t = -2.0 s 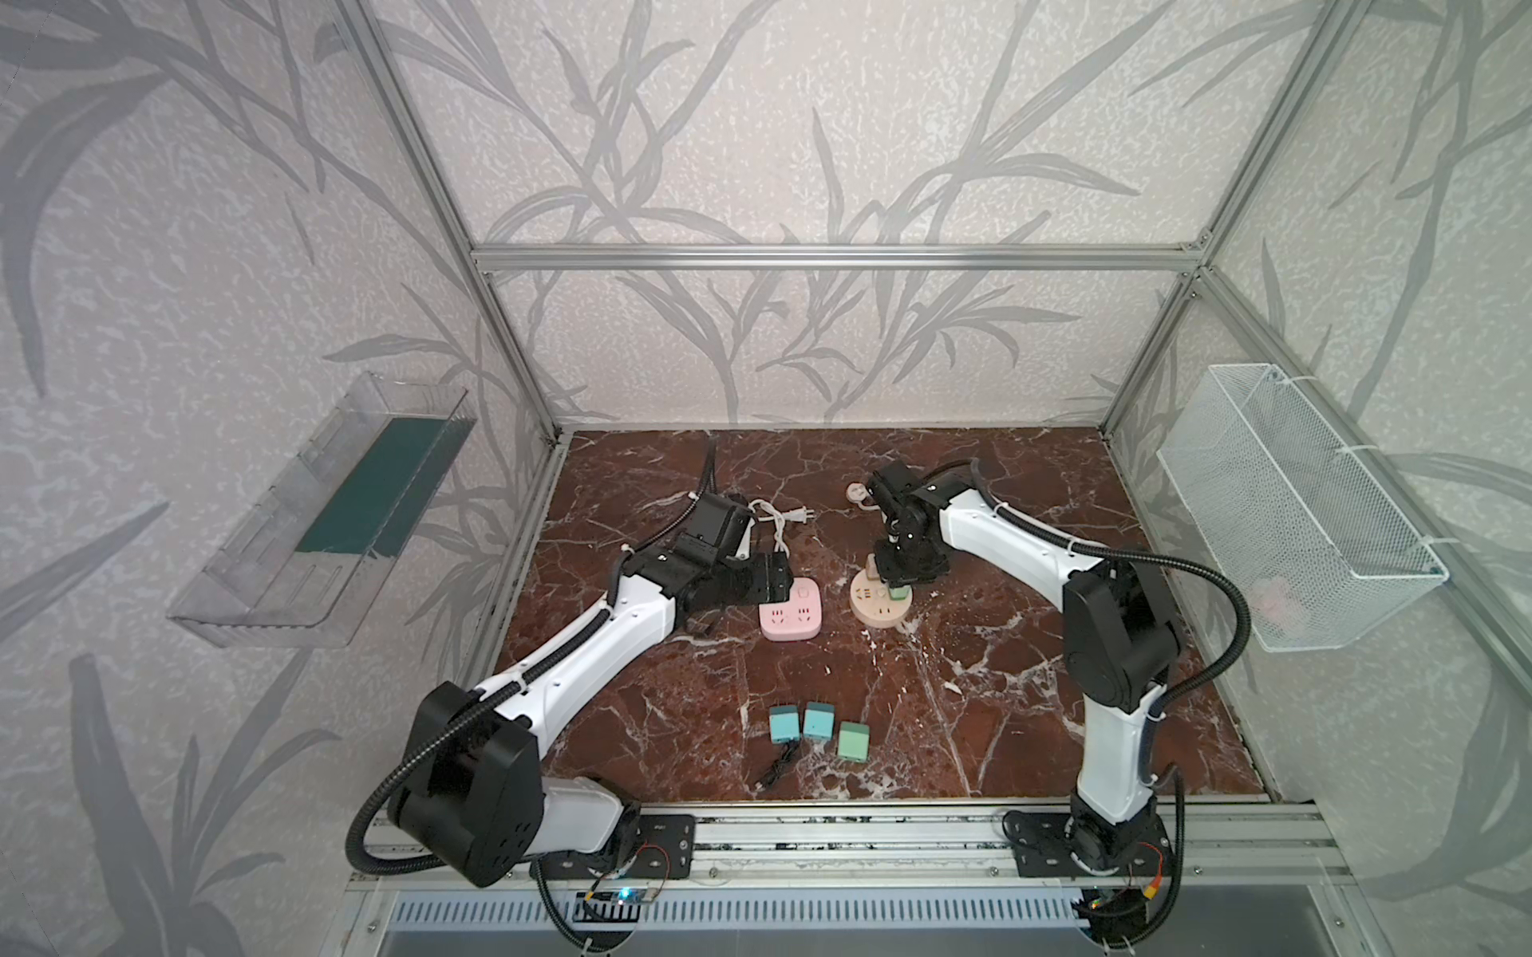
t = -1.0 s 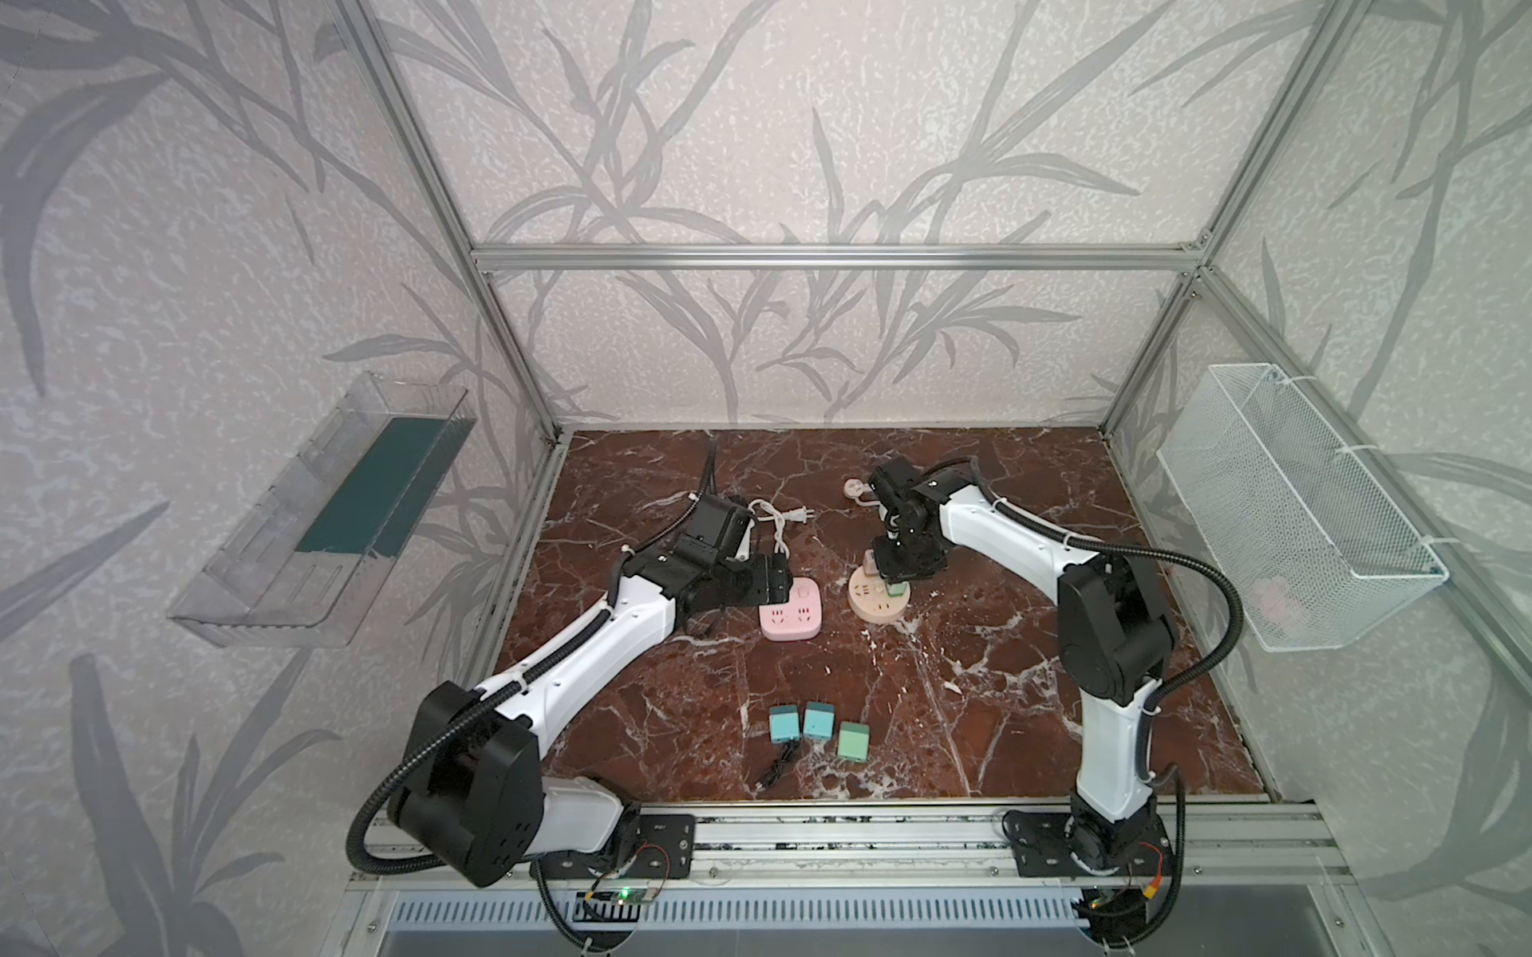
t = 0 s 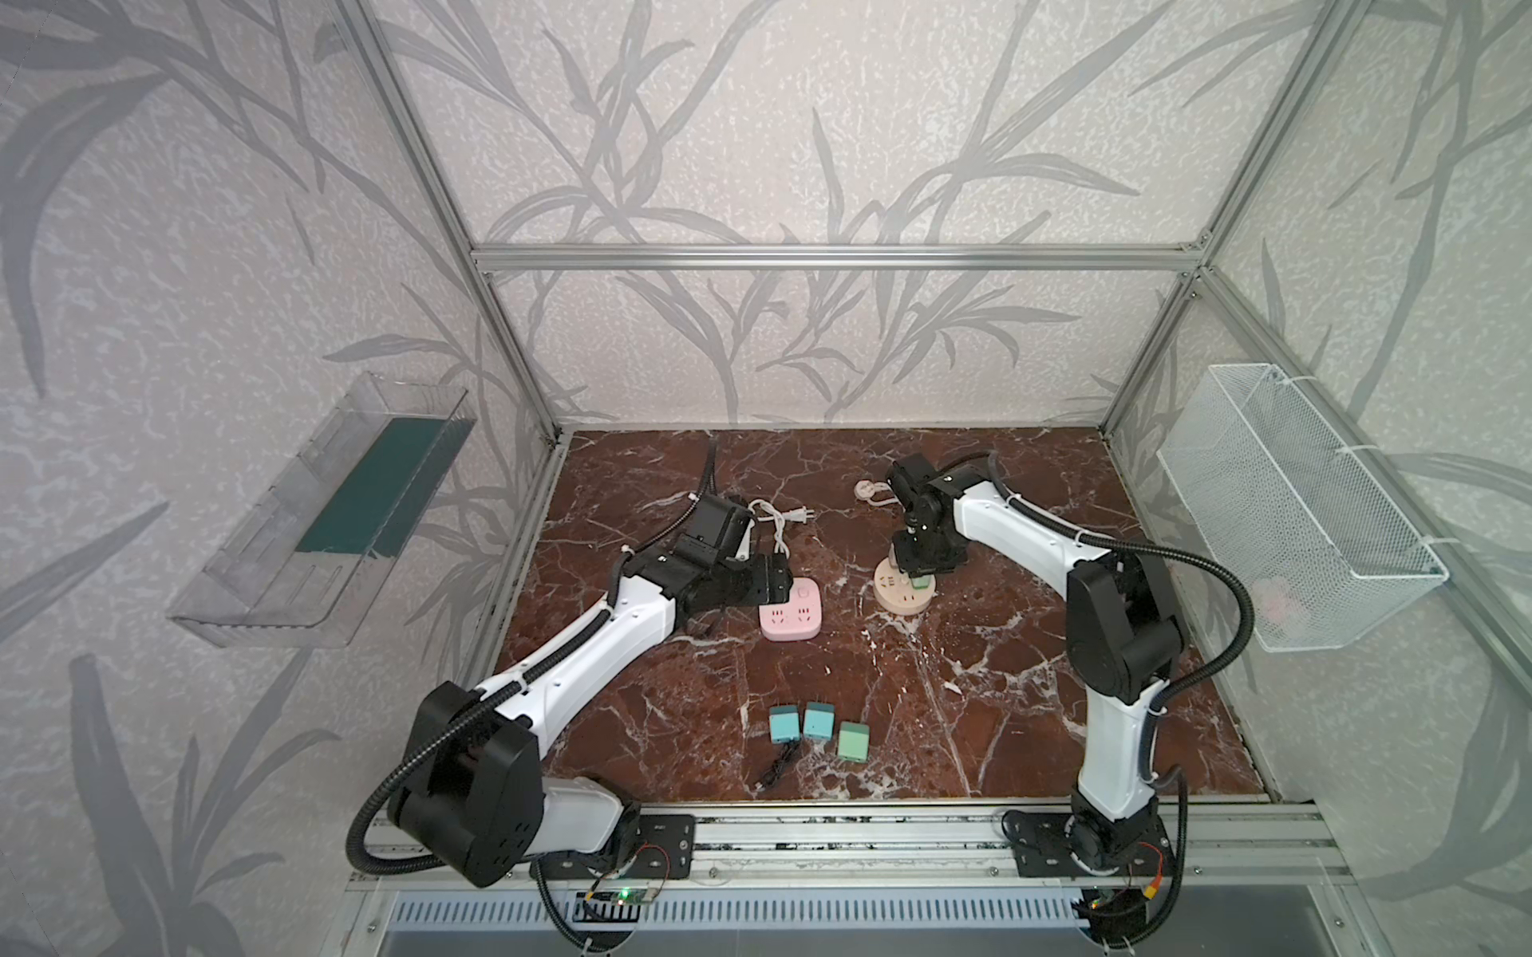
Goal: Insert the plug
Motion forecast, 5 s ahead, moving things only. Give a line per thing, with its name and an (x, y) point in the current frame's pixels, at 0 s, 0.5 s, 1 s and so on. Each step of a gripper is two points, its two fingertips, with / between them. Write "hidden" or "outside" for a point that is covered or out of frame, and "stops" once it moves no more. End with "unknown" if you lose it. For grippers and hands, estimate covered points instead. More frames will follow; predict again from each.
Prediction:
robot's right gripper: (915, 570)/(928, 569) (913, 571)/(931, 569) (917, 572)/(942, 569) (857, 677)/(895, 664) (846, 716)/(881, 709) (833, 741)/(869, 731) (837, 749)/(873, 737) (847, 752)/(883, 739) (853, 751)/(879, 741) (857, 739)/(880, 728) (871, 651)/(890, 636)

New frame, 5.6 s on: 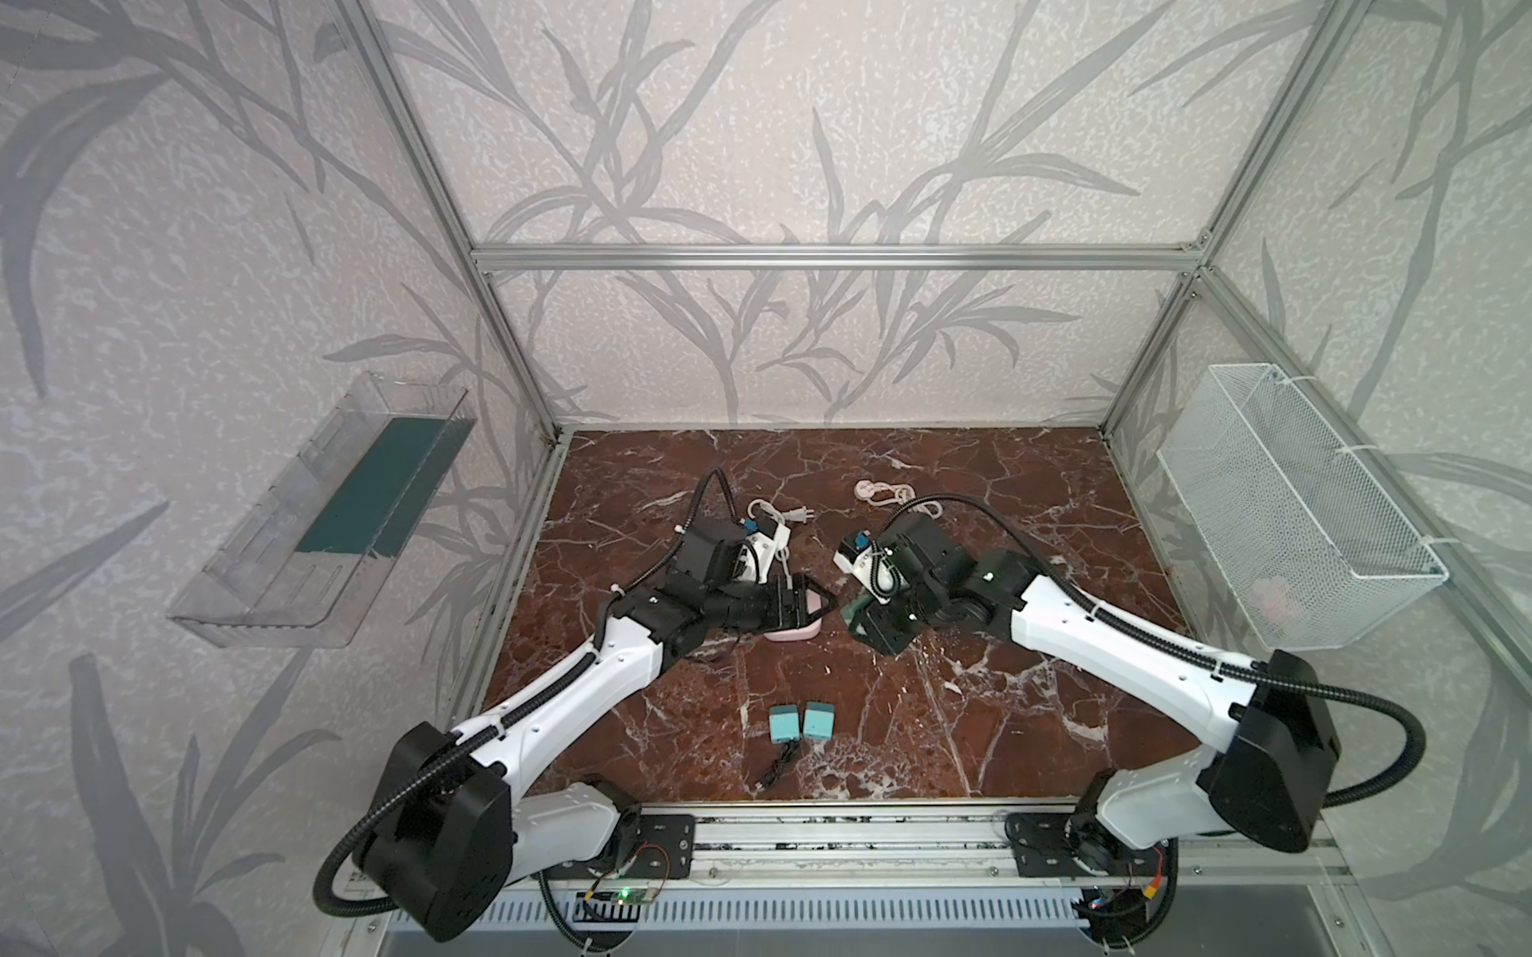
green plug adapter: (855, 612) (840, 612) (840, 612) (837, 610) (833, 610) (828, 608) (823, 605) (823, 591) (825, 571) (825, 559) (823, 550)
robot's left gripper: (805, 608)/(836, 602) (816, 602)/(841, 598) (820, 604)/(841, 600) (823, 606)/(842, 602) (827, 607)/(842, 603) (831, 603)/(841, 600) (830, 598)/(838, 596) (828, 594)/(836, 592) (820, 562)/(828, 560) (809, 549)/(814, 544) (806, 538)/(809, 532)
robot's right gripper: (852, 631)/(869, 615) (841, 630)/(857, 615) (837, 627)/(853, 612) (835, 625)/(851, 610) (830, 629)/(846, 613) (828, 624)/(844, 608) (824, 620)/(841, 604) (819, 620)/(844, 598) (851, 577)/(873, 571) (850, 528)/(859, 537) (844, 527)/(848, 536)

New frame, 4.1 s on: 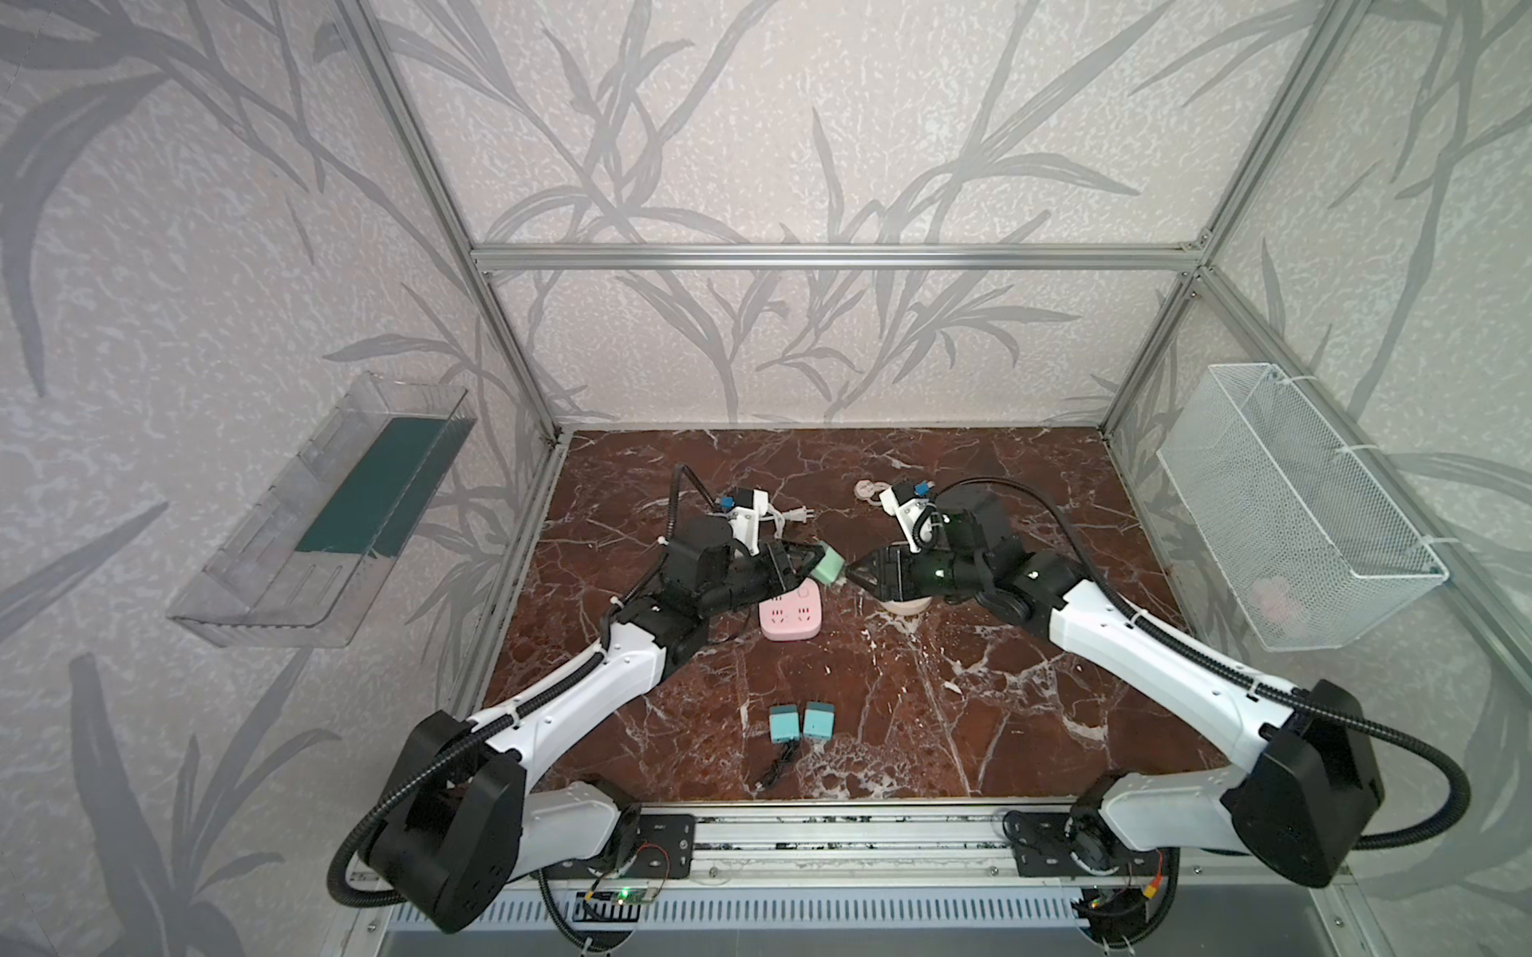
green plug adapter: (826, 567) (824, 557) (823, 548) (821, 538) (821, 534) (821, 529) (824, 538) (835, 546) (883, 550) (889, 562) (891, 566)
robot's left gripper: (815, 555)/(822, 552) (810, 547)/(814, 541) (805, 537)/(807, 531) (807, 534)/(809, 528) (809, 532)/(810, 526) (808, 529)/(809, 523) (808, 548)/(814, 521) (765, 537)/(798, 511) (730, 557)/(782, 547) stops
robot's right gripper: (848, 570)/(868, 568) (848, 525)/(855, 535) (842, 529)/(846, 538) (834, 529)/(836, 538) (827, 533)/(829, 542) (819, 530)/(821, 537) (817, 531)/(818, 537) (836, 540)/(844, 544) (880, 550)/(893, 550) (887, 563)/(901, 562) (889, 568)/(903, 566)

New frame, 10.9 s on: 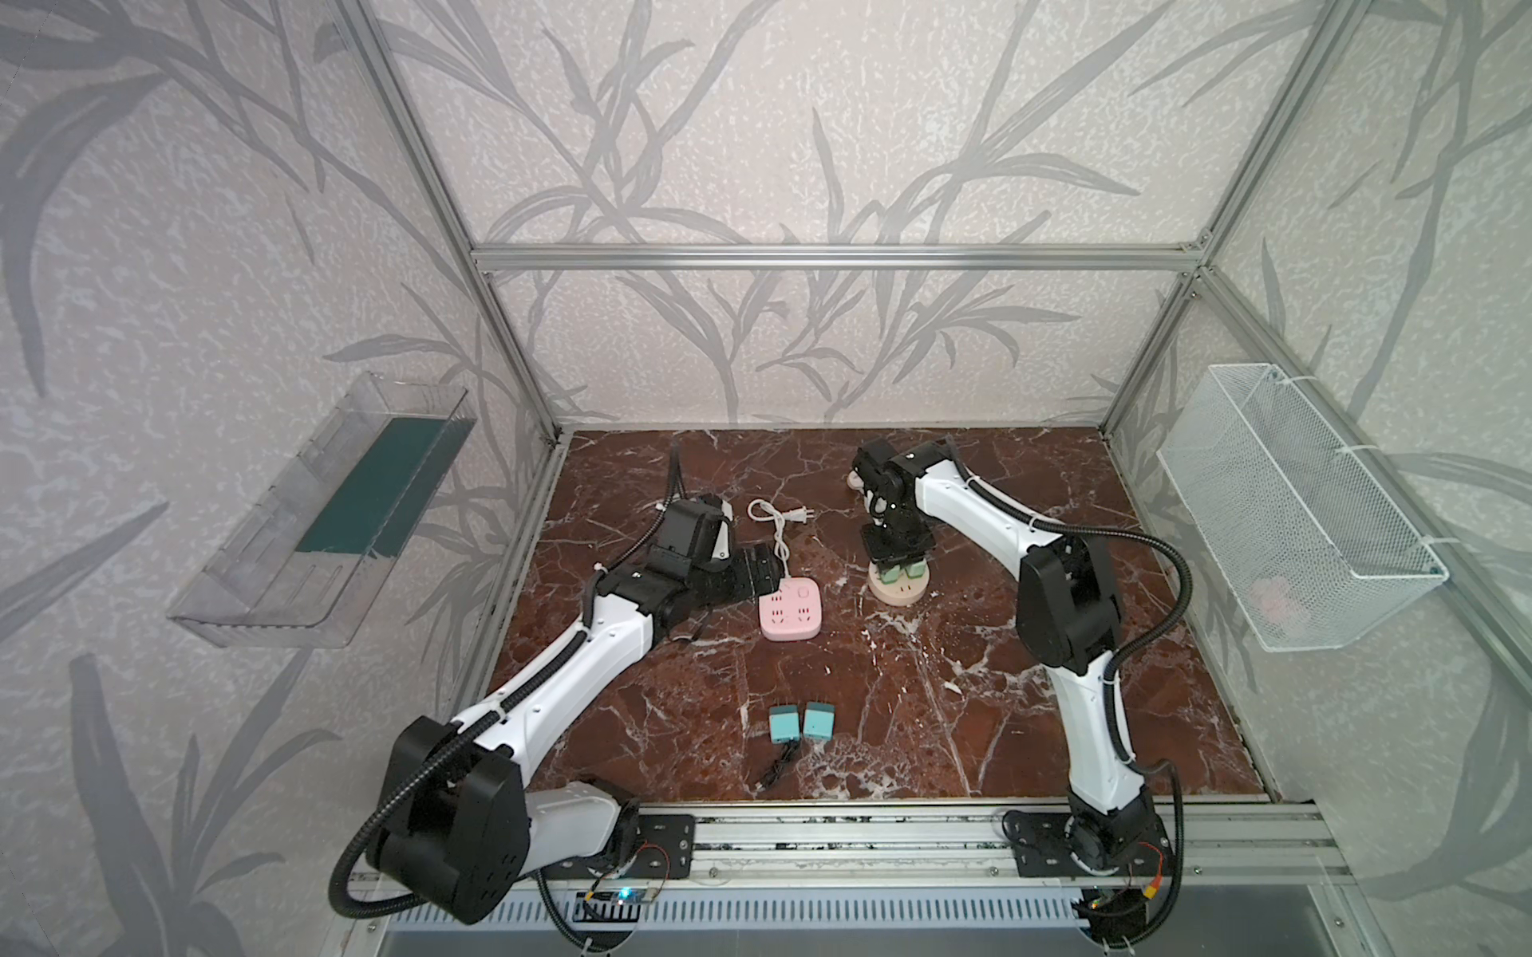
robot's left gripper: (733, 578)/(781, 566) (733, 575)/(781, 563) (732, 580)/(781, 567) (734, 588)/(782, 575) (735, 629)/(783, 614) stops
robot's right gripper: (883, 568)/(896, 565) (879, 568)/(905, 562) (879, 571)/(897, 568) (825, 665)/(848, 651) (814, 679)/(845, 661) (808, 711)/(842, 689) (806, 731)/(839, 708) (817, 737)/(849, 715) (831, 719)/(863, 696) (814, 718)/(847, 697) (814, 708)/(847, 690)

